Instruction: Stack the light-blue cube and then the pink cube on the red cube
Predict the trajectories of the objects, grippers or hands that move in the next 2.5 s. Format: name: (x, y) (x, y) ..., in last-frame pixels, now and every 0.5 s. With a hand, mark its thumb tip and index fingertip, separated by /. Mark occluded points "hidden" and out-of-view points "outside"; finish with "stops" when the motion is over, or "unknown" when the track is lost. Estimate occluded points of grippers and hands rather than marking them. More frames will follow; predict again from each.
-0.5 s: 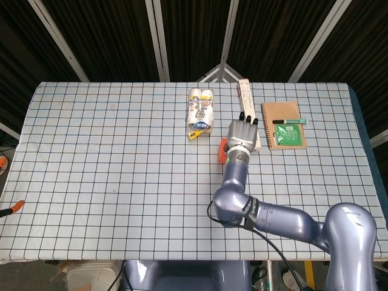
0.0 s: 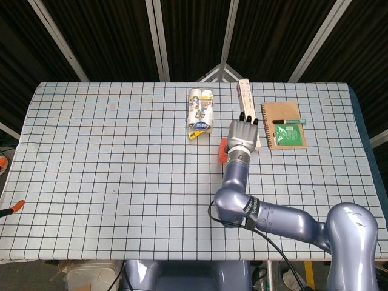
right robot hand: (232, 147)/(235, 129) (221, 153)/(226, 121) (218, 162)/(222, 118) (250, 189)/(250, 141) (302, 222)/(307, 178) (321, 221)/(331, 178)

